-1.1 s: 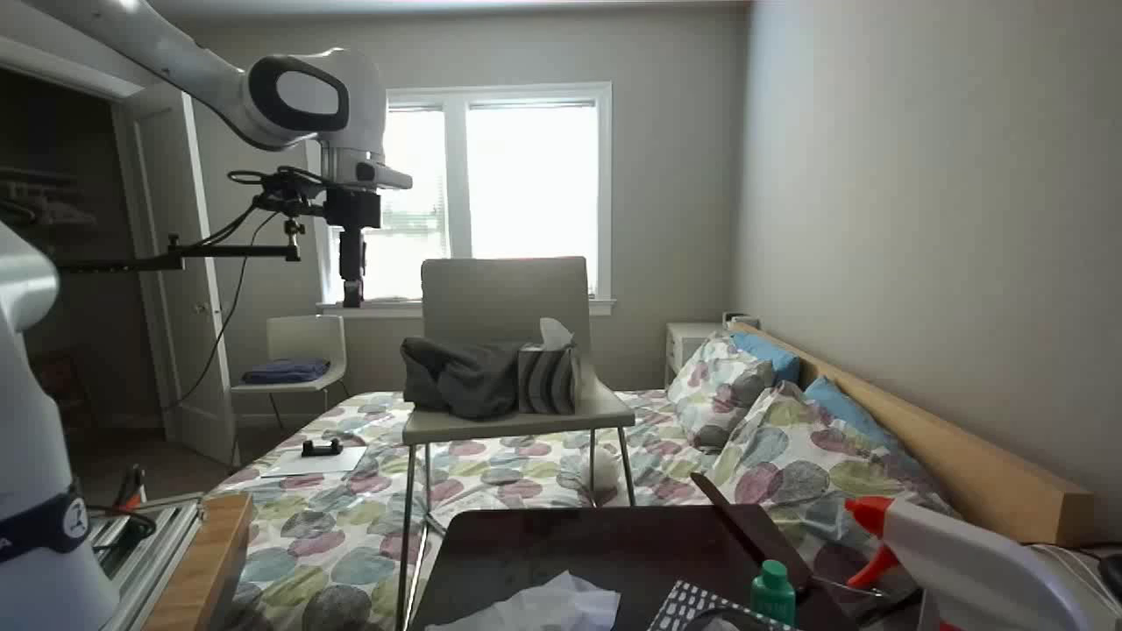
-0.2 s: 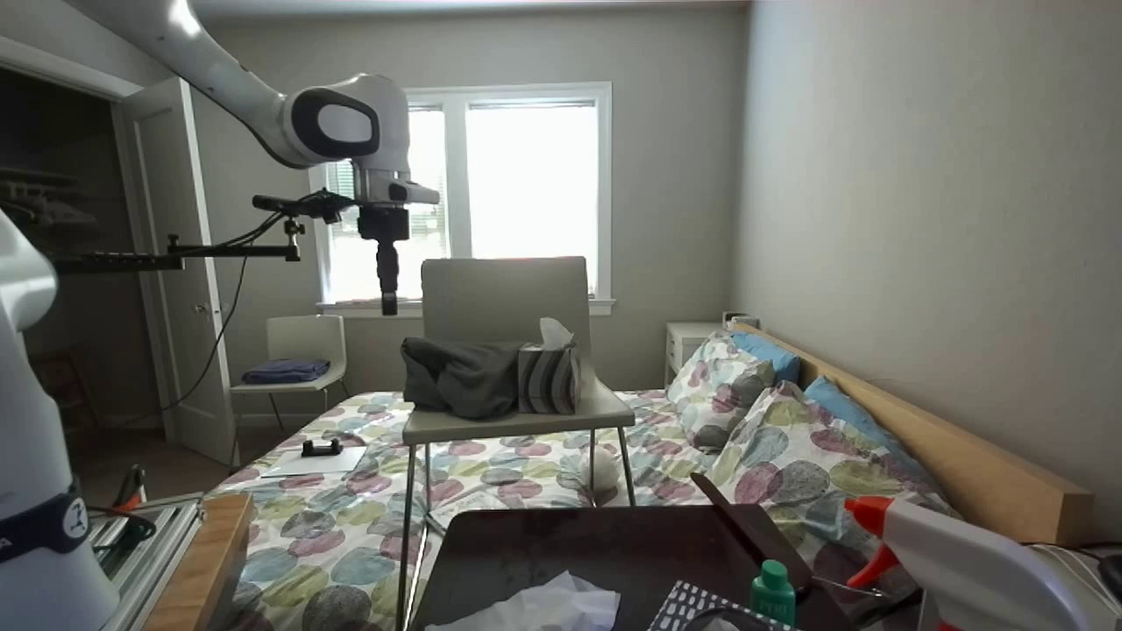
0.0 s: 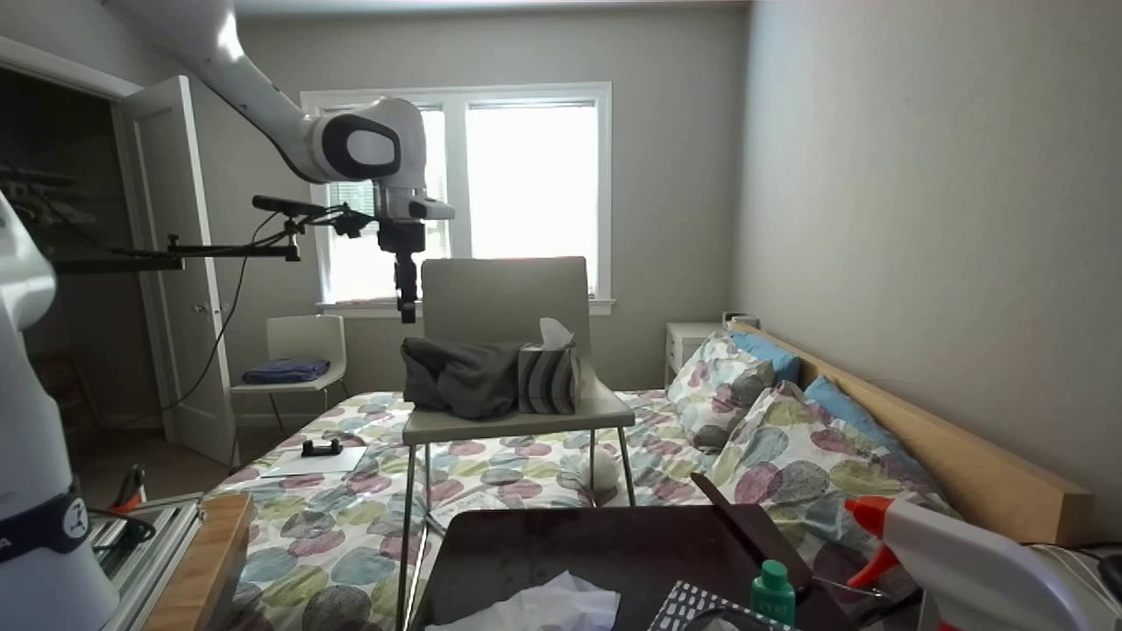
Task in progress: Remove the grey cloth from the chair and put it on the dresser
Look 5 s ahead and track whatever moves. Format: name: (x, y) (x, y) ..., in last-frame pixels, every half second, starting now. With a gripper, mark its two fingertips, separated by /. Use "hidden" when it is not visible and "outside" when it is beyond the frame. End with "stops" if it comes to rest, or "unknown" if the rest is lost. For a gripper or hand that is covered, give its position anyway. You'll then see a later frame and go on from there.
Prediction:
grey cloth: (463, 375) (463, 375) (463, 375) (463, 375) (463, 375) (465, 379) (463, 379) (454, 370) (430, 350) (398, 344) (373, 351)
gripper: (409, 322)/(405, 310) (438, 343)/(431, 330) (443, 348)/(435, 335) (443, 348)/(435, 335) (451, 351)/(444, 337) (457, 370)/(451, 357) (455, 367)/(453, 363) (439, 338)/(439, 337) (407, 282)/(406, 281) (384, 261)/(383, 260) (352, 244)/(352, 242)

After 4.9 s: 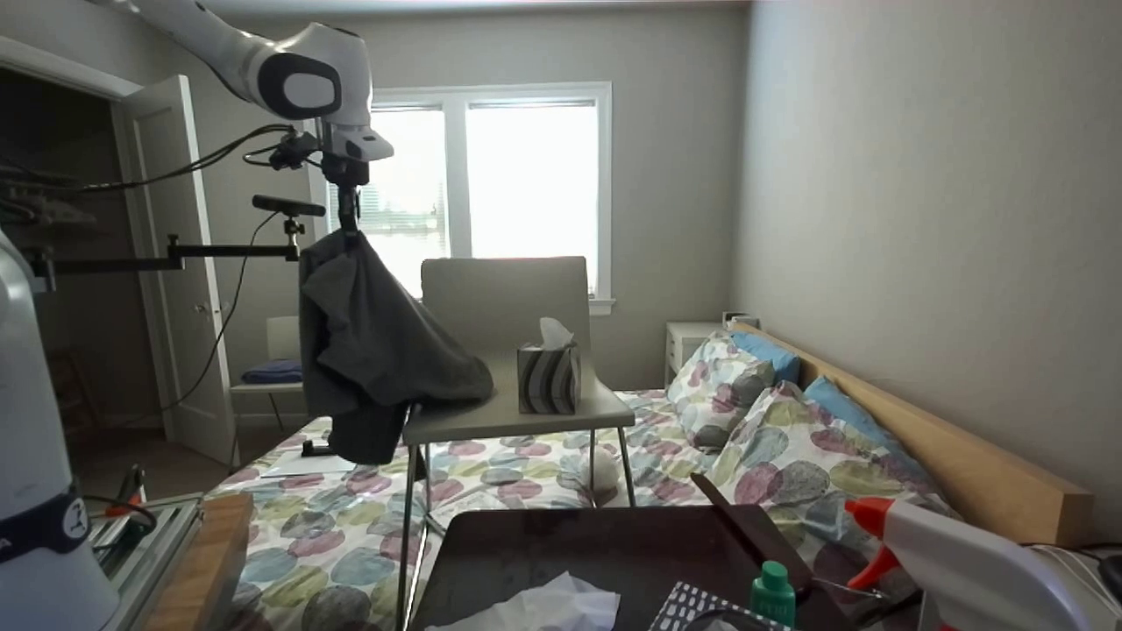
grey cloth: (375, 351) (365, 356) (403, 380) (397, 389) (454, 395) (558, 400) (641, 394) (634, 464) (592, 520) (587, 535) (601, 540)
gripper: (355, 246)/(355, 245) (371, 244)/(372, 242) (409, 252)/(411, 251) (411, 254)/(413, 252) (479, 233)/(482, 230) (592, 192)/(595, 189) (673, 129)/(676, 124) (610, 287)/(614, 284) (522, 368)/(525, 366) (500, 434)/(503, 432) (521, 476)/(531, 469)

